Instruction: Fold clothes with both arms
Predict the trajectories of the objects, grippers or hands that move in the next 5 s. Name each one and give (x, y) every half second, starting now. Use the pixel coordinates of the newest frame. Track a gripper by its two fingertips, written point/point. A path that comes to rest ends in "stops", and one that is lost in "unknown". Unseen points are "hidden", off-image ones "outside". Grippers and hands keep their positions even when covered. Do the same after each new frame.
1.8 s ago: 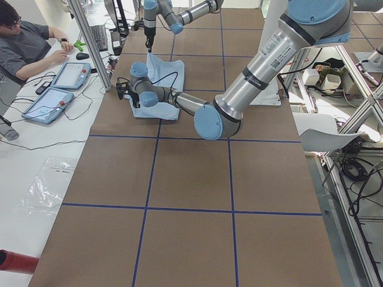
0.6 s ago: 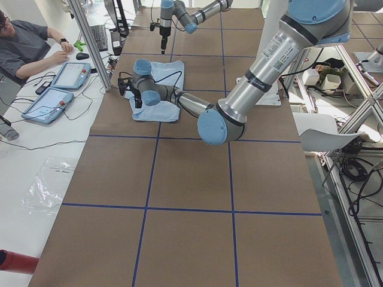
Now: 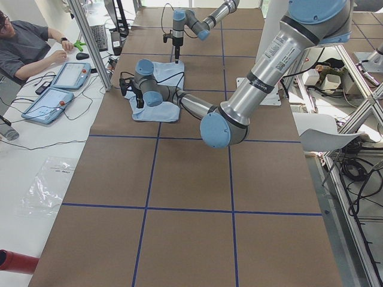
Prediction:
light blue shirt: (157, 91) (157, 91) (162, 89) (175, 82) (189, 74) (196, 72) stops
robot's left gripper: (139, 107)/(136, 93) (139, 108)/(137, 94) (140, 110)/(137, 96) (141, 112)/(139, 98) (142, 111)/(139, 97) (144, 110)/(141, 96) (162, 102)/(159, 89) (183, 98)/(180, 86) (192, 99)/(190, 89) (194, 101)/(192, 92) (194, 101)/(192, 95)
robot's right gripper: (177, 63)/(177, 58) (179, 65)/(179, 61) (182, 62)/(182, 62) (199, 49)/(199, 49) (225, 48)/(225, 48) (241, 53)/(238, 53) (224, 52)/(219, 51) (210, 47)/(205, 45) (207, 44)/(202, 43) stops

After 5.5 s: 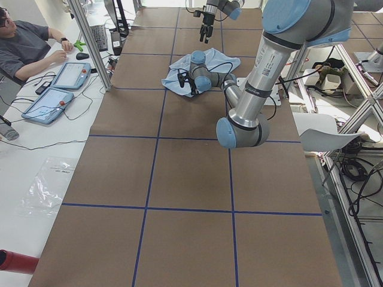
light blue shirt: (198, 71) (189, 77) (176, 86) (172, 89) (170, 91) stops
robot's left gripper: (193, 95)/(192, 95) (175, 98)/(175, 97) (142, 97)/(142, 97) (129, 98)/(129, 98) (129, 101)/(129, 93) (139, 106)/(140, 93) (156, 96)/(156, 83) (162, 92)/(162, 79) (163, 92)/(163, 79) (166, 93)/(166, 80) (170, 93)/(170, 80)
robot's right gripper: (206, 44)/(201, 42) (205, 43)/(200, 41) (203, 43)/(199, 42) (201, 46)/(197, 44) (199, 49)/(195, 46) (193, 57)/(190, 53) (194, 74)/(191, 67) (200, 84)/(196, 76) (202, 87)/(198, 79) (201, 86)/(196, 77) (198, 78)/(193, 70)

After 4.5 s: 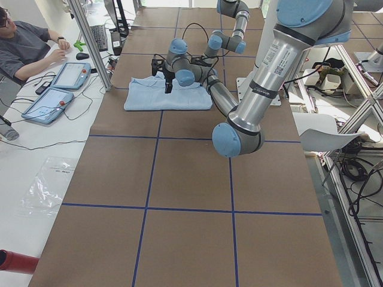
robot's left gripper: (166, 93)/(166, 80) (170, 93)/(170, 80) (172, 93)/(172, 81) (172, 93)/(172, 80) (187, 94)/(184, 81) (205, 101)/(200, 90) (208, 107)/(203, 96) (211, 109)/(206, 99) (212, 109)/(208, 101) (210, 107)/(209, 105) (212, 103)/(212, 103)
robot's right gripper: (201, 86)/(196, 77) (198, 78)/(193, 70) (202, 67)/(197, 59) (196, 68)/(191, 60) (199, 68)/(195, 62) (201, 67)/(198, 61) stops

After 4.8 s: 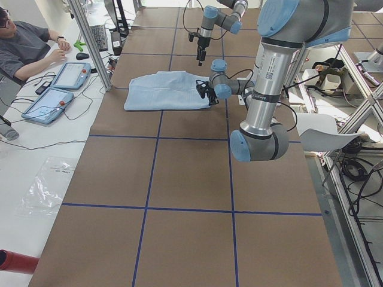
robot's right gripper: (200, 66)/(198, 60) (203, 69)/(204, 64) (203, 73)/(207, 68) (203, 77)/(209, 71) (205, 83)/(211, 76) (206, 85)/(212, 78) (208, 86)/(213, 79) (209, 86)/(214, 79) (209, 86)/(213, 81) (210, 85)/(211, 83) (209, 83)/(209, 83)

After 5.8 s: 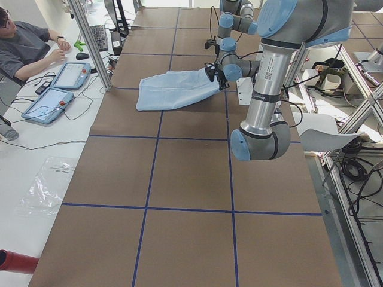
light blue shirt: (178, 90) (192, 89) (197, 89) (192, 90) (188, 91) (186, 92) stops
robot's left gripper: (220, 90)/(220, 90) (236, 86)/(236, 86) (235, 85)/(235, 85) (213, 84)/(213, 84) (192, 87)/(192, 87) (185, 89)/(185, 89) (179, 90)/(179, 90) (173, 93)/(173, 93) (170, 96)/(170, 96) (168, 98)/(166, 93) (160, 102)/(155, 91)
robot's right gripper: (217, 73)/(217, 73) (232, 67)/(232, 67) (230, 64)/(230, 64) (215, 65)/(215, 65) (199, 64)/(199, 64) (184, 66)/(184, 66) (173, 73)/(173, 72) (169, 76)/(169, 76) (169, 78)/(169, 78) (168, 80)/(171, 76) (166, 77)/(170, 71)

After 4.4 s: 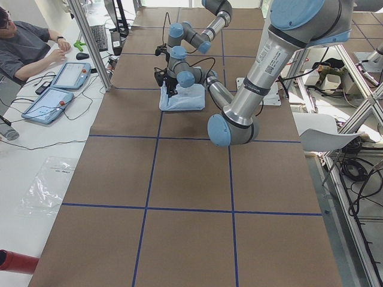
robot's left gripper: (169, 97)/(169, 95) (162, 101)/(157, 91) (158, 108)/(156, 96) (156, 129)/(159, 115) (151, 161)/(162, 147) (157, 183)/(167, 167) (163, 197)/(171, 178) (171, 203)/(176, 183) stops
robot's right gripper: (168, 80)/(170, 77) (166, 79)/(171, 73) (164, 61)/(167, 55) (164, 32)/(164, 25) (173, 14)/(170, 8) (182, 11)/(179, 6) (186, 10)/(184, 6) (187, 6)/(186, 2) (192, 5)/(192, 2) stops

